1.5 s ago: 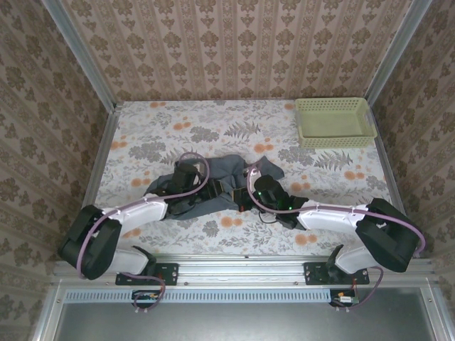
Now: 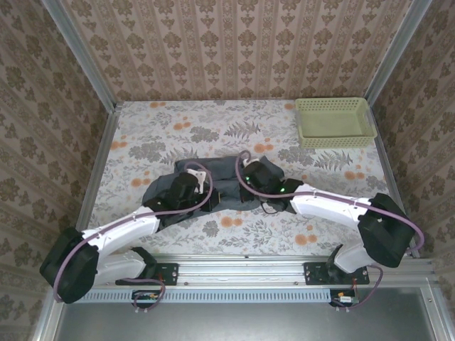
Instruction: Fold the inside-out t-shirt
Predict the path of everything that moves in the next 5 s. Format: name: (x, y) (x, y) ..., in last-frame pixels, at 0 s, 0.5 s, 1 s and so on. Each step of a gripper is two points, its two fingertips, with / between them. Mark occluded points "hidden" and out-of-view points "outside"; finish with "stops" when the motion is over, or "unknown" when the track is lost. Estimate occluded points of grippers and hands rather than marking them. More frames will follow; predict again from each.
robot's right gripper: (243, 185)/(243, 185) (236, 185)/(236, 185) (235, 188)/(235, 188) (242, 186)/(251, 184) (236, 195)/(246, 190) (236, 191)/(244, 187) (241, 184)/(241, 184) (237, 186)/(238, 186) (229, 192)/(230, 191) (228, 195)/(228, 195) (236, 191)/(237, 191)

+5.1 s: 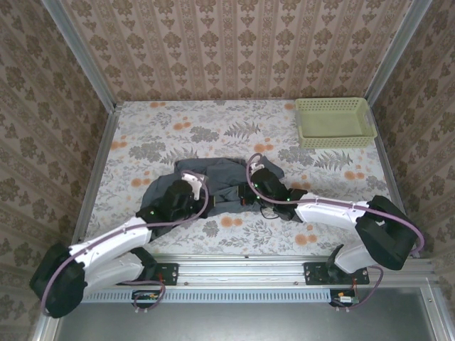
robot's left gripper: (213, 198)/(213, 198) (216, 198)/(216, 199) (216, 199)/(216, 199) (213, 196)/(213, 196) (213, 190)/(216, 190) (212, 190)/(220, 193) (214, 188)/(224, 191) (212, 188)/(212, 188) (219, 194)/(219, 194) (224, 192)/(224, 192) (226, 191)/(226, 191)
robot's right gripper: (239, 188)/(240, 188) (232, 194)/(242, 188) (231, 202)/(238, 198) (239, 187)/(240, 186) (236, 185)/(237, 185) (243, 175)/(244, 175) (240, 178)/(241, 178) (253, 176)/(253, 176) (249, 181)/(259, 179) (238, 199)/(259, 193) (251, 169)/(273, 169)

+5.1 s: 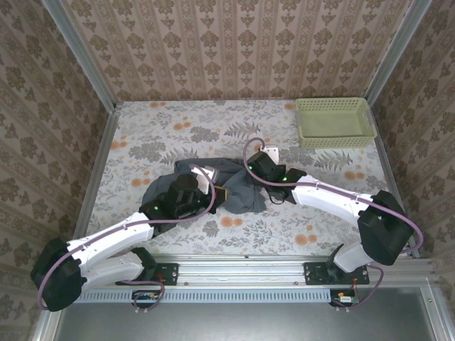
gray t-shirt: (208, 190) (208, 190) (208, 190) (208, 190) (208, 190) (209, 190) (211, 189) (213, 188) (214, 187) (223, 187) (228, 188)
robot's left gripper: (226, 190)/(226, 191) (226, 191)/(226, 191) (225, 193)/(225, 193) (226, 197)/(226, 197) (231, 195)/(231, 195) (226, 191)/(226, 191) (225, 193)/(225, 193) (230, 180)/(230, 180) (217, 179)/(226, 181) (149, 217)/(166, 208) (166, 230)/(180, 226)
robot's right gripper: (253, 170)/(274, 170) (254, 183)/(272, 181) (277, 177)/(280, 177) (261, 188)/(275, 184) (247, 181)/(270, 176) (275, 188)/(288, 186) (284, 186)/(292, 186) (267, 188)/(288, 186) (275, 188)/(276, 188) (315, 172)/(316, 172) (316, 175)/(316, 175)

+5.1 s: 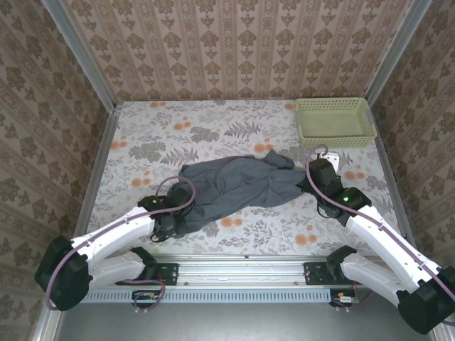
gray t-shirt: (228, 188) (229, 188) (252, 162) (262, 151) (266, 149) (283, 179) (244, 171) (243, 127) (279, 136) (261, 178) (238, 190)
robot's left gripper: (168, 231)/(179, 229) (176, 230)/(176, 230) (152, 134)/(152, 134) (134, 117)/(134, 117) (120, 125)/(120, 125) (97, 126)/(98, 126) (121, 99)/(122, 99) (125, 101)/(125, 100) (99, 120)/(100, 120) (110, 104)/(110, 104) (145, 127)/(146, 126)
robot's right gripper: (316, 175)/(317, 175) (321, 175)/(321, 175) (354, 116)/(355, 117) (399, 93)/(400, 93) (410, 84)/(411, 84) outside (364, 40)/(365, 40) (348, 40)/(349, 40) (446, 67)/(447, 67) (424, 25)/(426, 25) (285, 70)/(286, 70)

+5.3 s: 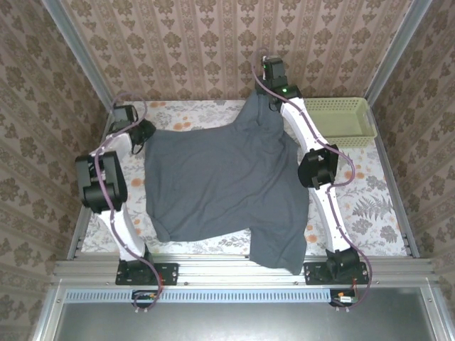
gray t-shirt: (233, 184) (233, 184) (233, 184) (233, 180) (233, 171) (233, 171) (233, 171) (234, 171) (234, 171) (236, 170) (238, 168)
robot's left gripper: (150, 130)/(152, 128) (135, 126)/(148, 113) (154, 186)/(171, 176) (160, 207)/(176, 198) (156, 181)/(173, 170) (150, 213)/(166, 208) (155, 214)/(170, 210) (151, 213)/(156, 210) (154, 209)/(155, 209) (162, 176)/(162, 176) (163, 165)/(163, 165)
robot's right gripper: (264, 80)/(267, 80) (272, 76)/(291, 79) (265, 136)/(287, 137) (269, 188)/(288, 190) (264, 161)/(281, 166) (269, 180)/(288, 183) (271, 193)/(289, 197) (278, 189)/(295, 196) (288, 186)/(304, 195) (295, 193)/(314, 200) (303, 216)/(313, 221)

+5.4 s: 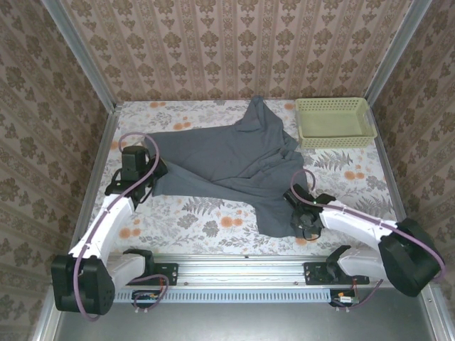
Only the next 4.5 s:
gray t-shirt: (240, 167) (240, 166) (239, 165) (238, 163) (236, 160) (233, 160) (234, 160) (234, 157) (236, 147) (239, 143)
robot's left gripper: (161, 163)/(161, 163) (158, 163)/(158, 163) (157, 164)/(157, 164) (152, 157)/(153, 157) (155, 157)/(158, 153) (159, 165)/(171, 160) (164, 171)/(171, 169) (164, 167)/(164, 167) (123, 137)/(123, 137) (100, 133)/(100, 133)
robot's right gripper: (299, 221)/(308, 225) (294, 210)/(306, 214) (292, 222)/(303, 226) (302, 218)/(303, 218) (316, 185)/(317, 186) (307, 176)/(308, 176) (311, 176)/(312, 177) (315, 175)/(316, 175) (344, 137)/(344, 137) (389, 105)/(390, 105)

